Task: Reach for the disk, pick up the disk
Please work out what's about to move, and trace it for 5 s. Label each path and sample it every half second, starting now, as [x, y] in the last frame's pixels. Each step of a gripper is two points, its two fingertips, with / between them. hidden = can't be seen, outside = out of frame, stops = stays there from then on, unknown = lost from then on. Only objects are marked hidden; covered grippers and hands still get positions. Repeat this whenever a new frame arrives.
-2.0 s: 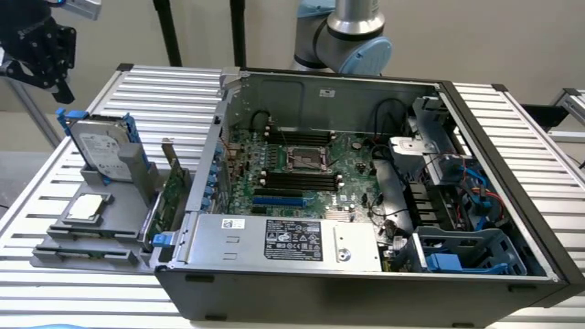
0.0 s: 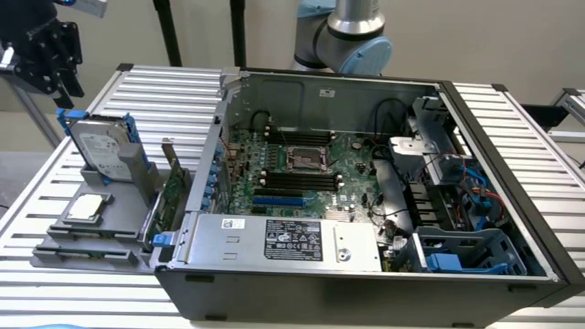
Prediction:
gripper: [77, 96]/[68, 106] [81, 95]/[67, 112] [82, 98]/[68, 116] [85, 102]/[72, 120] [87, 107]/[74, 125] [89, 111]/[77, 129] [90, 115]/[77, 133] [90, 120]/[78, 137] stops

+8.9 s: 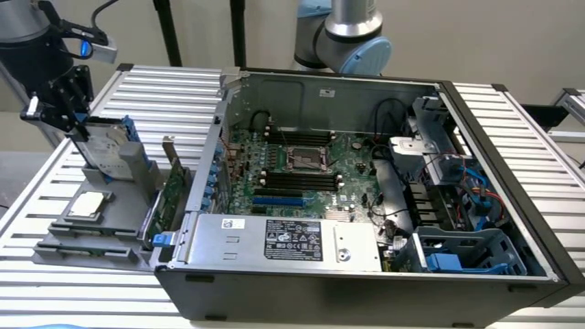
hard disk in blue caddy: [110, 150] [108, 147] [107, 143] [106, 140] [104, 135] [100, 124] [97, 112] [96, 100] [97, 88] [105, 74] [117, 63]
gripper: [90, 130]/[83, 139] [90, 130]/[83, 139] [89, 129]/[83, 139] [86, 123]/[79, 132] [81, 112]/[74, 121] [76, 100]/[69, 110] [71, 88]/[64, 97] [67, 75]/[58, 84] [70, 61]/[62, 70] [80, 46]/[71, 55] [89, 31]/[81, 40]

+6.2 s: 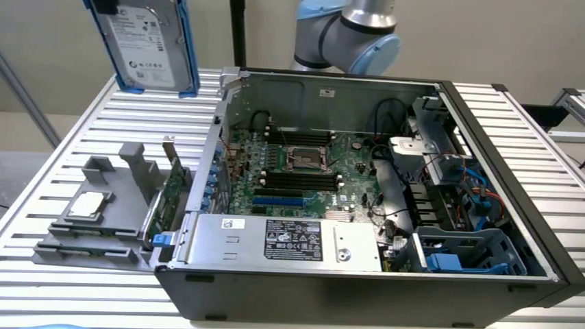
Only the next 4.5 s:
hard disk in blue caddy: [148, 42] [164, 43] [180, 46] [197, 48] [215, 51] [233, 53] [250, 56] [268, 58] [291, 62] [307, 65]
gripper: [118, 3]/[110, 11] [134, 1]/[126, 10] [152, 4]/[145, 13] [170, 8]/[164, 17] [188, 11]/[183, 21] [207, 15]/[203, 24] [226, 18]/[223, 28] [246, 22]/[244, 32] [266, 25]/[265, 36] [287, 29]/[286, 40]

